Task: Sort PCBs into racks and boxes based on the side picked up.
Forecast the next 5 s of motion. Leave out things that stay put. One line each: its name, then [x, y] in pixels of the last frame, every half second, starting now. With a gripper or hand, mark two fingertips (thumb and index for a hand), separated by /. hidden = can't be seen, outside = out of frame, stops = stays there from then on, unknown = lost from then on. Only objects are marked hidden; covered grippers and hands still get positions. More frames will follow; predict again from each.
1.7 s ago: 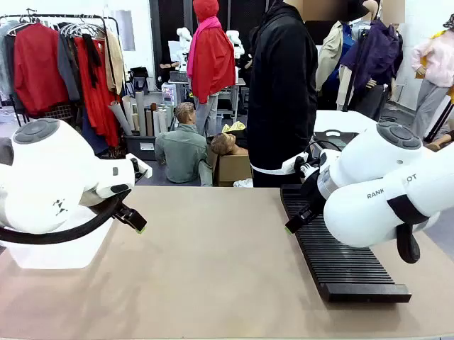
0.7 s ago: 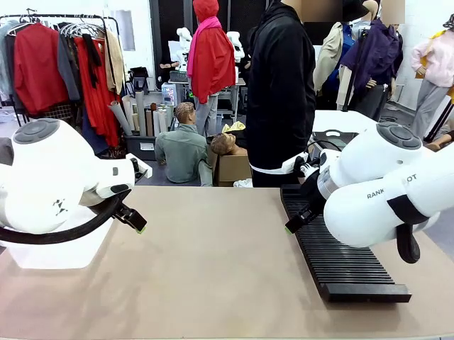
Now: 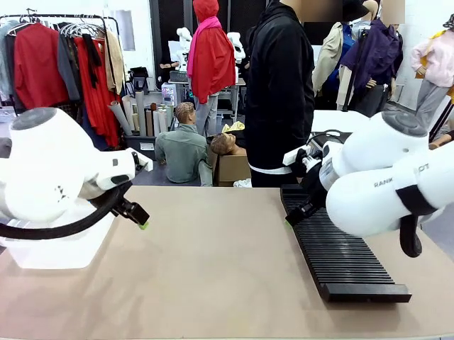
green circuit board: hidden hidden hidden hidden hidden hidden [199, 159] [196, 160] [203, 157] [214, 151] [225, 157]
green circuit board: hidden hidden hidden hidden hidden hidden [242, 159] [237, 163] [239, 164] [237, 165] [234, 167]
black tray: [339, 142] [339, 140] [339, 138] [325, 139] [290, 146] [255, 153] [229, 160] [222, 165] [224, 167] [223, 168] [221, 170]
hand on the left: outside outside outside [330, 144]/[330, 153] [274, 143]/[270, 149] [219, 143]/[209, 145] [195, 150]/[173, 150] [206, 157]/[178, 160] [203, 152]/[188, 155] [211, 142]/[203, 145] [224, 148]/[215, 150]
hand on the right: outside outside outside [320, 128]/[325, 128] [304, 137]/[308, 140] [288, 146]/[292, 153] [274, 154]/[277, 162] [270, 157]/[272, 166] [272, 159]/[274, 168] [270, 159]/[271, 169] [266, 160]/[267, 169]
robot's left gripper: [145, 228]/[121, 215] [135, 192]/[111, 185] [114, 177]/[96, 180] [78, 161]/[68, 175] [49, 160]/[46, 180] [51, 154]/[53, 174] stops
robot's right gripper: [311, 210]/[289, 224] [326, 185]/[302, 195] [348, 169]/[325, 169] [368, 164]/[355, 150] [390, 164]/[389, 142] [389, 166]/[393, 141] stops

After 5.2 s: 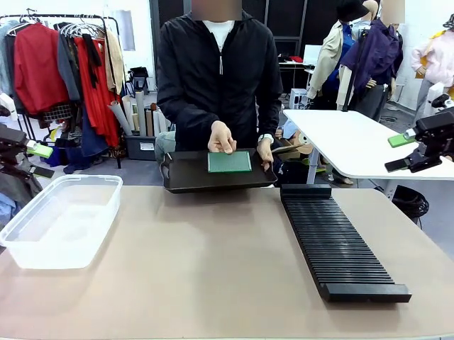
green circuit board: [229, 161] [226, 160] [226, 160] [227, 163] [228, 162] [234, 164] [238, 166] [239, 165] [239, 165] [239, 164] [238, 161]
hand on the left: [229, 152]/[219, 154] [226, 152]/[216, 152] [226, 151]/[216, 152] [227, 154]/[217, 155] [229, 153]/[219, 154] [234, 154]/[223, 156] [237, 156]/[227, 157] [239, 155]/[228, 157] [239, 154]/[228, 156] [238, 153]/[228, 155] [237, 150]/[227, 152]
hand on the right: [265, 160]/[266, 169] [264, 160]/[266, 169] [265, 160]/[267, 169] [268, 162]/[269, 172] stops
robot's right gripper: [388, 168]/[391, 143] [355, 171]/[357, 145] [325, 173]/[325, 148] [306, 172]/[306, 148] [287, 171]/[287, 147] [274, 167]/[275, 143] [260, 167]/[262, 145] [252, 165]/[255, 144] [250, 164]/[252, 145] [247, 162]/[248, 148] [243, 158]/[244, 153]

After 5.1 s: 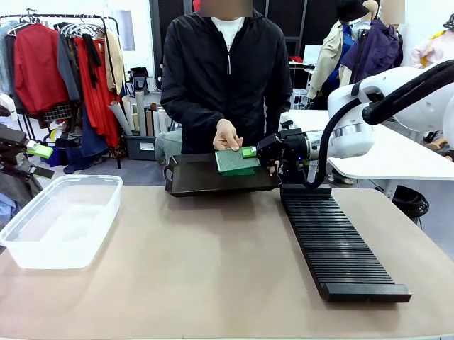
hand on the left: [236, 149]/[226, 152] [236, 149]/[226, 152] [236, 149]/[226, 152] [232, 146]/[224, 152] [167, 169]/[152, 176] [163, 167]/[158, 175] [161, 165]/[160, 174] [163, 164]/[162, 173] [165, 163]/[164, 171] stops

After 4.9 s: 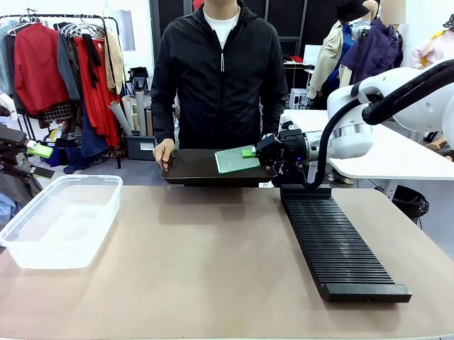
green circuit board: [237, 160] [253, 155] [273, 155] [294, 161] [310, 168] [319, 176] [321, 182] [320, 189] [318, 197] [318, 201] [318, 202]
robot's right gripper: [243, 155]/[243, 155] [251, 151]/[251, 151] [277, 150]/[278, 150] [302, 158]/[302, 158] [319, 165]/[319, 165] [327, 175]/[327, 175] [328, 179]/[329, 180] [327, 184]/[327, 184] [325, 196]/[325, 196] [324, 200]/[324, 201] [325, 200]/[325, 200]

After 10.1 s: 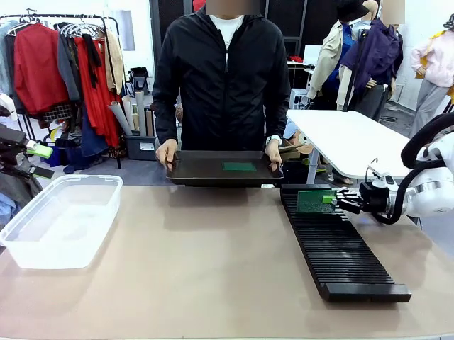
green circuit board: [240, 166] [240, 166] [240, 166] [240, 167] [240, 166] [239, 166] [237, 164] [235, 157] [236, 161] stops
hand on the right: [272, 161]/[274, 170] [272, 161]/[274, 170] [272, 161]/[274, 170] [272, 161]/[274, 171] [246, 156]/[257, 164] [241, 159]/[254, 169] [242, 160]/[250, 164] [241, 151]/[240, 157] [236, 149]/[232, 154] [238, 157]/[233, 154] [238, 155]/[235, 151]
robot's right gripper: [323, 200]/[323, 200] [322, 200]/[322, 201] [322, 201]/[322, 201] [322, 200]/[323, 201] [324, 197]/[328, 203] [327, 193]/[335, 203] [329, 188]/[338, 198] [328, 190]/[337, 200] [328, 190]/[337, 200] [328, 190]/[337, 200] [333, 181]/[345, 190]

